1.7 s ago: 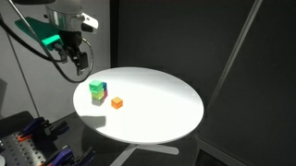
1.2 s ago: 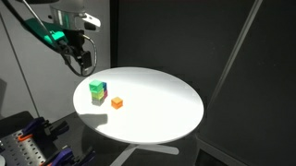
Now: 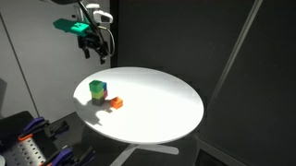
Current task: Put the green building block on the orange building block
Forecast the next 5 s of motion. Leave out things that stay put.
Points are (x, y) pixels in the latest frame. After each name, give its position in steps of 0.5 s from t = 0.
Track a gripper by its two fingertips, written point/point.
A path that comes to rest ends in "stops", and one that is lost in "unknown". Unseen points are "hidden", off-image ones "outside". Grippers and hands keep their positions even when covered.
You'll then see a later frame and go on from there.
gripper: (102, 64)/(88, 59) (103, 63)/(89, 59) (99, 67)/(85, 63) (99, 74)/(85, 71) (102, 79)/(89, 76) (102, 80)/(88, 78) (102, 80)/(88, 78) (102, 81)/(88, 78) (102, 81)/(89, 78) (103, 83)/(89, 80) (103, 84)/(90, 81)

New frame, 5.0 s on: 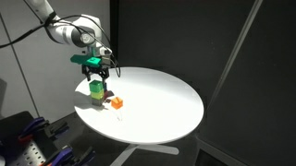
green building block: (96, 86) (96, 86) (96, 86) (97, 84) (98, 81) (99, 77) (103, 76) (108, 74) (113, 75) (115, 78) (116, 81)
gripper: (103, 84)/(90, 81) (104, 84)/(90, 82) (104, 86)/(90, 83) (101, 87)/(93, 86) (102, 84)/(94, 83) (103, 78)/(95, 77) (106, 73)/(99, 72) (112, 73)/(106, 71) (116, 76)/(110, 73) (118, 79)/(113, 76) (120, 82)/(114, 79)

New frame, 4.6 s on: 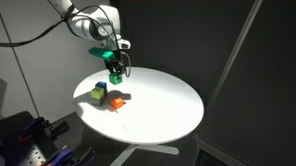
green building block: (116, 78) (116, 81) (117, 85) (117, 88) (117, 89) (117, 91) (116, 94) (116, 95) stops
gripper: (119, 80)/(113, 77) (120, 83)/(114, 80) (121, 86)/(115, 84) (121, 89)/(115, 86) (121, 90)/(115, 87) (120, 92)/(114, 89) (120, 95)/(114, 92) (119, 96)/(113, 93) stops

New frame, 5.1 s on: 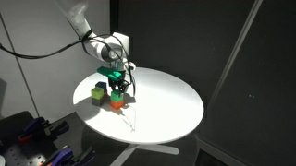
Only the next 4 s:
gripper: (120, 97)/(114, 94) (123, 97)/(112, 91) (117, 97)/(107, 92) (116, 89)/(105, 84) (115, 78)/(104, 74) (107, 73)/(94, 69) (99, 68)/(86, 65) (96, 64)/(83, 61) (96, 64)/(85, 60)

